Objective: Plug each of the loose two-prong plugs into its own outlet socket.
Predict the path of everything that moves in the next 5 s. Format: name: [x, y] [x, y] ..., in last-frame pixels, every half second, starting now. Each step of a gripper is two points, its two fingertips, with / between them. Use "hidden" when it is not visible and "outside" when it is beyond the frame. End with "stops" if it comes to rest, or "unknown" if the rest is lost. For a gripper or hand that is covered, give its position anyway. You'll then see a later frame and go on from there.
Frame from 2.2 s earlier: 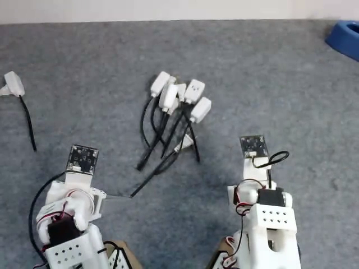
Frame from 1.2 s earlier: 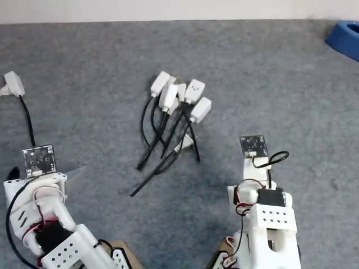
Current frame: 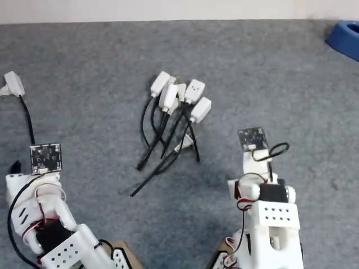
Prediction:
white outlet socket with black cord: [189, 129] [189, 129] [189, 129] [189, 129] [189, 129] [189, 131] [198, 152] [206, 172] [211, 189] stops
white two-prong plug with black cord: [166, 161] [166, 161] [166, 161] [166, 161] [166, 161] [165, 161] [164, 165] [164, 169] [171, 174] stops
left gripper: [18, 161]/[23, 166] [77, 139]/[85, 147] [135, 117]/[148, 128] [181, 112]/[197, 127] [183, 116]/[194, 124] [187, 122]/[194, 127] [201, 145]/[206, 151] [210, 165]/[212, 175] [192, 173]/[193, 194] [175, 166]/[172, 185] [180, 165]/[179, 183]
right gripper: [259, 179]/[252, 179] [280, 166]/[274, 165] [301, 153]/[295, 151] [296, 177]/[289, 174] [295, 177]/[288, 174] [295, 177]/[288, 174] [307, 180]/[301, 176] [324, 184]/[319, 180] [351, 192]/[347, 187] [346, 190]/[342, 185] [343, 191]/[338, 186]

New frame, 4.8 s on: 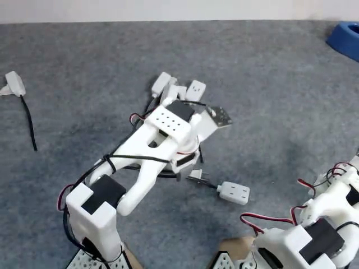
white outlet socket with black cord: [212, 187] [212, 187] [209, 183] [205, 192] [179, 186] [156, 186] [158, 188] [163, 183] [167, 180] stops
left gripper: [181, 163]/[178, 180] [180, 169]/[179, 187] [179, 173]/[179, 180] [170, 190]/[169, 198] [135, 179]/[133, 189] [108, 179]/[106, 192] [107, 188]/[103, 205] [108, 175]/[112, 198] [102, 162]/[113, 188] [94, 149]/[110, 168] [180, 158]/[186, 176]
right gripper: [343, 192]/[339, 187] [342, 191]/[338, 186] [342, 191]/[338, 186] [340, 189]/[336, 184] [340, 189]/[335, 184] [332, 182]/[326, 178] [307, 163]/[301, 160] [308, 163]/[301, 160] [308, 162]/[301, 160] [312, 164]/[305, 161] [332, 172]/[327, 168]

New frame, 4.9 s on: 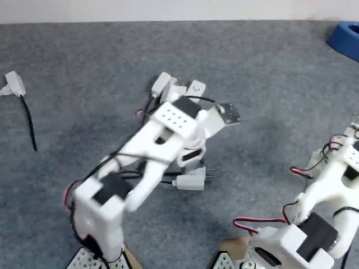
white outlet socket with black cord: [166, 180] [166, 182] [166, 186] [165, 191] [164, 194] stops
white two-prong plug with black cord: [169, 174] [169, 174] [169, 175] [169, 175] [169, 176] [169, 176] [169, 176] [167, 178] hidden hidden [232, 95]
left gripper: [178, 157]/[185, 176] [185, 164]/[190, 176] [166, 159]/[172, 168] [129, 145]/[138, 153] [93, 136]/[104, 144] [59, 148]/[70, 156] [48, 156]/[60, 165] [48, 156]/[60, 165] [51, 157]/[62, 165] [73, 139]/[85, 147] [118, 118]/[130, 126]
right gripper: [332, 172]/[326, 168] [334, 172]/[328, 168] [305, 166]/[297, 165] [255, 155]/[243, 161] [213, 149]/[199, 161] [195, 162]/[191, 179] [186, 169]/[186, 184] [187, 172]/[187, 182] [195, 155]/[191, 161] [221, 120]/[214, 122] [241, 117]/[234, 115]

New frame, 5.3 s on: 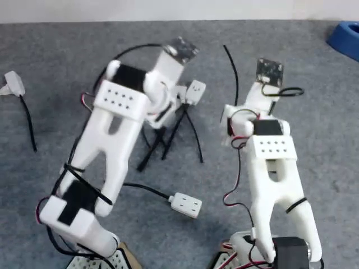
white two-prong plug with black cord: [233, 102] [226, 103] [219, 105] [212, 108] [204, 111] [207, 117] [210, 125] [214, 128] [222, 124] [218, 128] [215, 132]
left gripper: [149, 124]/[160, 132] [167, 134]/[177, 142] [179, 141]/[188, 149] [180, 143]/[189, 152] [180, 146]/[189, 154] [173, 142]/[182, 150] [146, 133]/[156, 138] [132, 128]/[142, 133] [167, 140]/[176, 146] [178, 146]/[186, 154] [185, 151]/[193, 159]
right gripper: [240, 129]/[232, 127] [232, 129]/[225, 126] [224, 130]/[217, 127] [216, 133]/[209, 131] [209, 137]/[201, 134] [209, 140]/[202, 138] [213, 148]/[206, 147] [220, 151]/[212, 151] [224, 141]/[217, 139] [219, 145]/[211, 144] [216, 150]/[209, 150]

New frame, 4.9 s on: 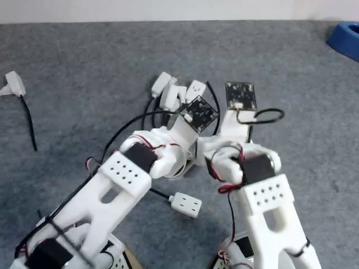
white two-prong plug with black cord: [214, 131] [218, 138] [222, 149] [205, 165] hidden [255, 158] [260, 147] [260, 147] [264, 145] [268, 141] [271, 140]
left gripper: [187, 152]/[195, 160] [177, 147]/[186, 155] [137, 122]/[147, 127] [103, 112]/[114, 114] [144, 142]/[152, 151] [160, 182]/[159, 199] [175, 195]/[172, 214] [180, 196]/[176, 214] [182, 188]/[179, 204] [184, 172]/[183, 188] [181, 157]/[182, 171]
right gripper: [214, 149]/[207, 148] [222, 157]/[215, 157] [232, 165]/[224, 166] [219, 175]/[212, 179] [237, 177]/[230, 179] [263, 177]/[255, 176] [265, 165]/[258, 164] [266, 165]/[259, 164] [269, 163]/[261, 162] [272, 159]/[265, 157] [275, 158]/[267, 156]

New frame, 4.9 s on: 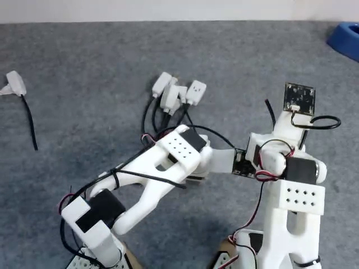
white outlet socket with black cord: hidden hidden hidden hidden [145, 131] [145, 131] [145, 131] [144, 131] [142, 135] [140, 138] [141, 146]
white two-prong plug with black cord: [274, 138] [261, 148] [253, 142] [245, 136] [240, 133] [240, 134] stops
left gripper: [188, 166]/[187, 181] [154, 120]/[164, 130] [134, 116]/[146, 124] [113, 112]/[128, 119] [109, 105]/[132, 109] [123, 98]/[159, 94] [113, 108]/[146, 87] [120, 115]/[154, 101] [119, 117]/[146, 107] [118, 120]/[138, 112] [126, 124]/[141, 119]
right gripper: [277, 156]/[269, 154] [268, 163]/[260, 161] [260, 156]/[253, 156] [252, 150]/[245, 150] [248, 146]/[240, 147] [247, 148]/[240, 148] stops

